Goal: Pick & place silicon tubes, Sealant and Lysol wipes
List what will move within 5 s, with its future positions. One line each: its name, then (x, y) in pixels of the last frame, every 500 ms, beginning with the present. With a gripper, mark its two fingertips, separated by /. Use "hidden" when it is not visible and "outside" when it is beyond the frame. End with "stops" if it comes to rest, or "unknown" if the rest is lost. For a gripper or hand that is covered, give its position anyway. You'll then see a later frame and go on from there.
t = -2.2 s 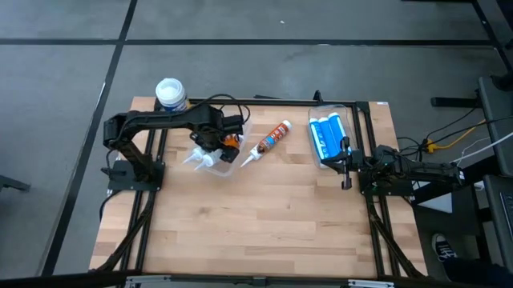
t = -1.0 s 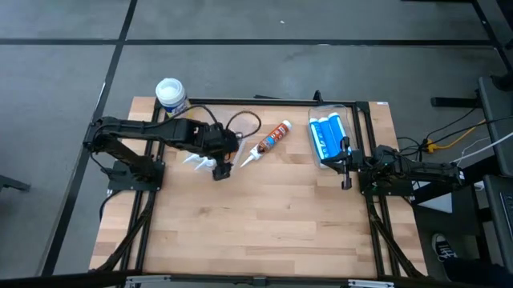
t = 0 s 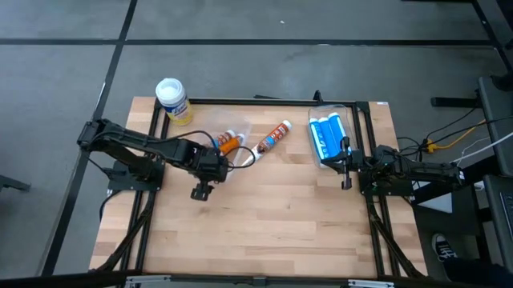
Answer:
clear plastic container: (219, 146) (212, 168) (205, 189) (196, 205) stops
orange sealant tube with white nozzle: (269, 141) (272, 143) (274, 145) (278, 148) (280, 150) (282, 152) (281, 150) (277, 148) (275, 146) stops
orange sealant tube with white nozzle: (212, 146) (205, 167) (198, 188) (190, 200) stops
orange sealant tube with white nozzle: (221, 152) (213, 175) (205, 197) (199, 211) stops
robot's left gripper: (218, 174)/(214, 188) (206, 202)/(203, 210) (190, 221)/(189, 230) (188, 242)/(187, 250) (232, 208)/(229, 214) (264, 187)/(261, 194) (278, 153)/(280, 159) (275, 147)/(279, 153) (273, 142)/(279, 152) (269, 140)/(278, 152) (267, 140)/(275, 152)

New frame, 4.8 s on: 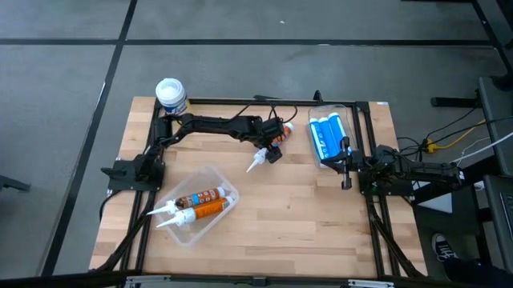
robot's left gripper: (268, 140)/(276, 152) (268, 140)/(276, 152) (269, 140)/(275, 153) (265, 138)/(272, 151) (261, 137)/(269, 150) (260, 139)/(268, 151) (260, 140)/(268, 152) (261, 143)/(267, 152) (259, 148)/(264, 155) (258, 154)/(262, 161) (257, 155)/(261, 162)

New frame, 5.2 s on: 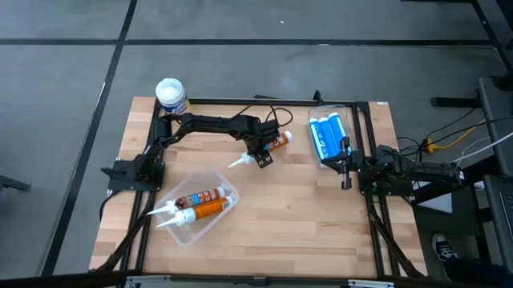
orange sealant tube with white nozzle: (264, 147) (265, 136) (253, 143) (239, 161) (220, 180) (203, 191) (187, 202) (180, 207) (181, 206) stops
robot's left gripper: (259, 151)/(263, 158) (260, 140)/(265, 147) (251, 144)/(256, 150) (235, 166)/(241, 173) (218, 183)/(223, 192) (193, 197)/(197, 208) (177, 202)/(181, 214) (175, 208)/(178, 219) (177, 206)/(180, 218) (175, 205)/(178, 217) (175, 203)/(179, 214)

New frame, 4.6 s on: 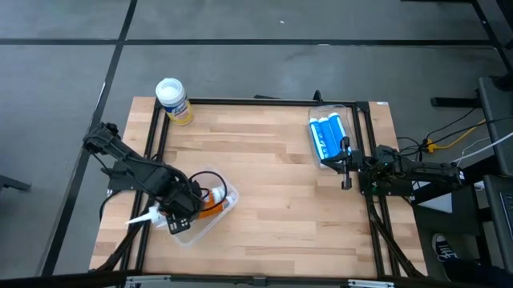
orange sealant tube with white nozzle: (181, 205) (180, 202) (184, 201) (190, 201) (194, 208) stops
orange sealant tube with white nozzle: (200, 212) (200, 212) (200, 212) (200, 213) (204, 220) stops
robot's left gripper: (174, 205)/(177, 216) (174, 202)/(178, 212) (180, 200)/(184, 210) (181, 192)/(188, 210) (201, 190)/(207, 209) (200, 177)/(207, 196) (194, 141)/(204, 157) (214, 136)/(219, 154) (215, 131)/(219, 147) (208, 135)/(211, 150) (201, 134)/(205, 151)

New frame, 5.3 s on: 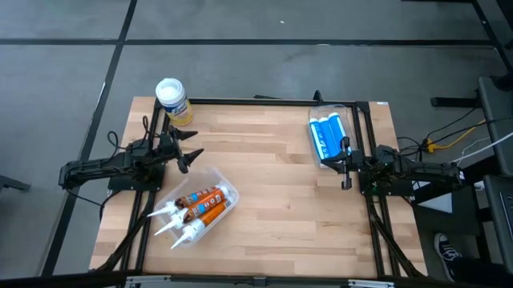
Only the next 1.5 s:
robot's left gripper: (199, 133)/(204, 149) (204, 145)/(204, 164) stops

